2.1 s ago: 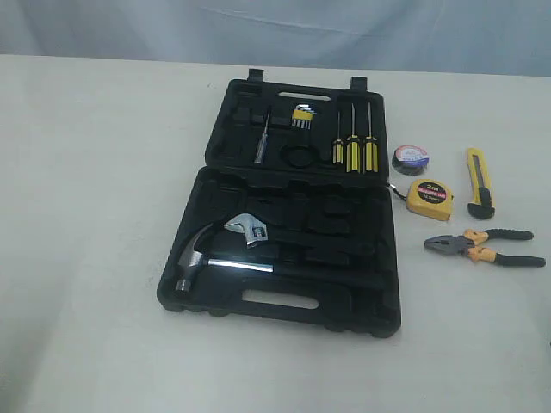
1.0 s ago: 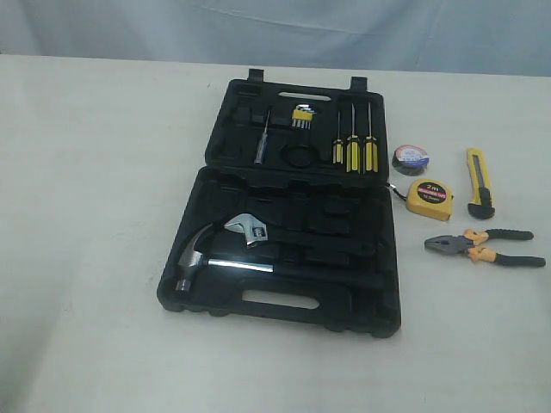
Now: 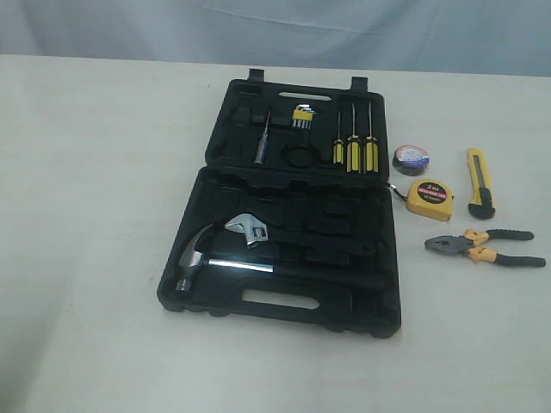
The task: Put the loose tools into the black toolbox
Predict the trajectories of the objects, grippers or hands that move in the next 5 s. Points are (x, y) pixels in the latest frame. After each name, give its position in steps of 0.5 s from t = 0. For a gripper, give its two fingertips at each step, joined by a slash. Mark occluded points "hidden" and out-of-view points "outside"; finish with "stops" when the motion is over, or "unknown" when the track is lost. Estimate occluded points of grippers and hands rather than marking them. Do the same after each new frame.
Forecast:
roll of electrical tape: (411, 159) (411, 159) (411, 159) (411, 159) (411, 159) (414, 159) (416, 159) (416, 158) (415, 158) (412, 148) (349, 111)
robot's right gripper: outside (510, 146)/(510, 146) (441, 133)/(476, 134) (402, 141)/(442, 140) (379, 144)/(417, 142) (387, 153)/(425, 149) (392, 140)/(432, 137) (397, 145)/(438, 141) (394, 159)/(436, 155) (395, 148)/(432, 146) (310, 107)/(348, 98)

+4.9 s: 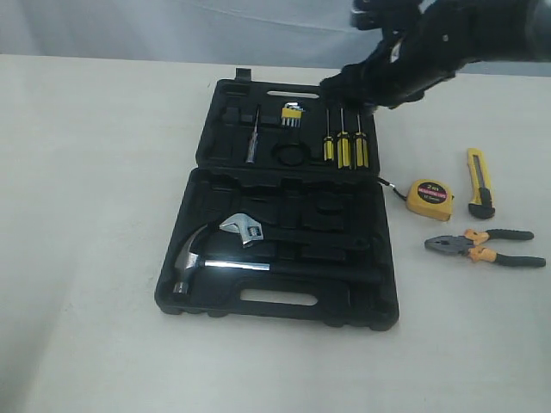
roll of electrical tape: (365, 101) (287, 151) hidden hidden hidden hidden hidden hidden (288, 151) (287, 151) (284, 152)
robot's right gripper: (341, 102)/(379, 96) (263, 148)/(298, 135) (272, 160)/(305, 147) (267, 150)/(301, 139) (283, 155)/(317, 144) (280, 157)/(319, 145) (270, 160)/(309, 147) (265, 152)/(306, 141) (266, 150)/(306, 140) (280, 134)/(281, 134) (279, 138)/(279, 138)

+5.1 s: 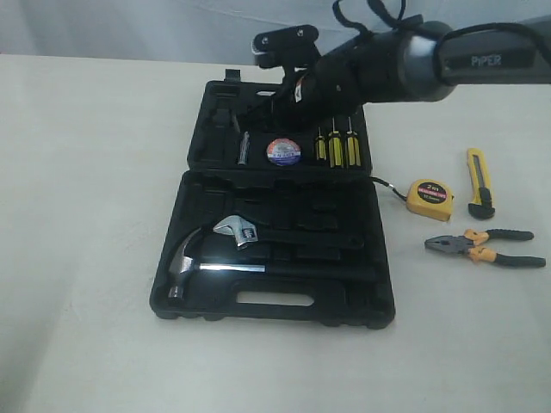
robot's right gripper: (277, 124)/(278, 124) (273, 136)/(273, 136) (303, 157)/(303, 157) (298, 126)/(298, 126) (297, 152)/(298, 152) (292, 134)/(292, 134) (289, 134)/(290, 134) (279, 139)/(280, 139) (356, 86)/(357, 86) (430, 167)/(471, 161) (407, 194)/(457, 193)

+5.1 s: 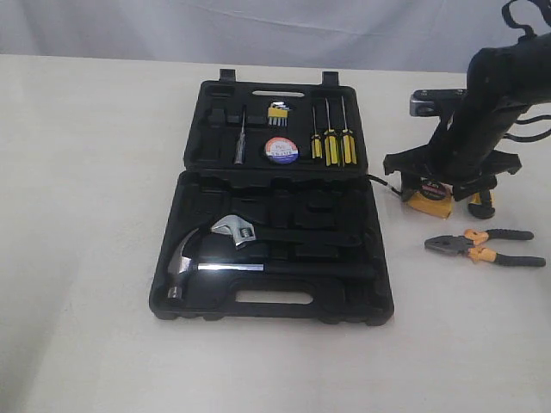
black toolbox: (274, 208) (274, 208) (274, 208) (274, 208) (274, 208) (274, 208) (274, 208) (274, 208) (278, 208) (284, 208) (290, 207)
yellow tape measure: (430, 198) (424, 189) (423, 187) (408, 155) (325, 126) (226, 161) (206, 182) (201, 194) (204, 194) (210, 196) (217, 197)
robot's right gripper: (404, 196)/(454, 195) (399, 185)/(448, 186) (397, 191)/(444, 192) (401, 151)/(451, 152) (274, 108)/(327, 104) (185, 176)/(236, 168) (176, 189)/(225, 179) (171, 205)/(221, 193) (176, 204)/(225, 189) (182, 207)/(234, 189) (195, 192)/(246, 171)

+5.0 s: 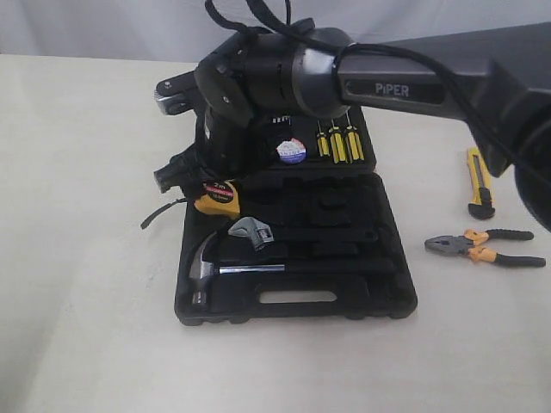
robot's right gripper: (195, 192)/(246, 171) (199, 153)/(199, 153) (176, 186)/(176, 186) (181, 201)/(181, 200) (185, 179)/(185, 179) (202, 198)/(202, 198) (261, 158)/(261, 158) (453, 121)/(453, 121) (501, 211)/(501, 211) (474, 263)/(502, 240) (456, 259)/(490, 221)

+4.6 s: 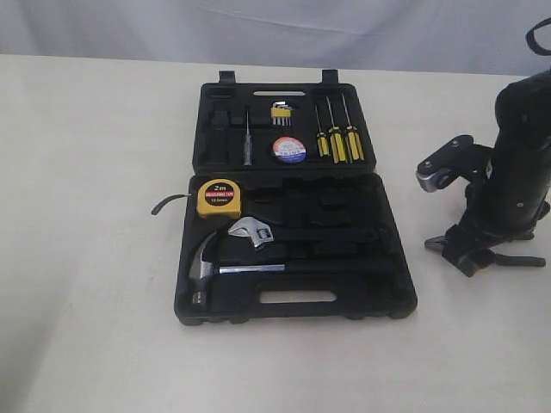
orange and black pliers: (484, 247) (478, 246) (472, 246) (459, 232) (409, 178) (344, 177) (333, 182) (324, 201) (321, 194) (326, 185) (323, 195)
robot's right gripper: (467, 268)/(504, 235) (456, 266)/(487, 228) (450, 256)/(471, 226) (422, 235)/(436, 216) (371, 157)/(388, 137) (316, 184)/(326, 160) (310, 182)/(315, 158) (295, 214)/(299, 191) (287, 195)/(293, 174) (295, 188)/(300, 167) (291, 201)/(308, 157)

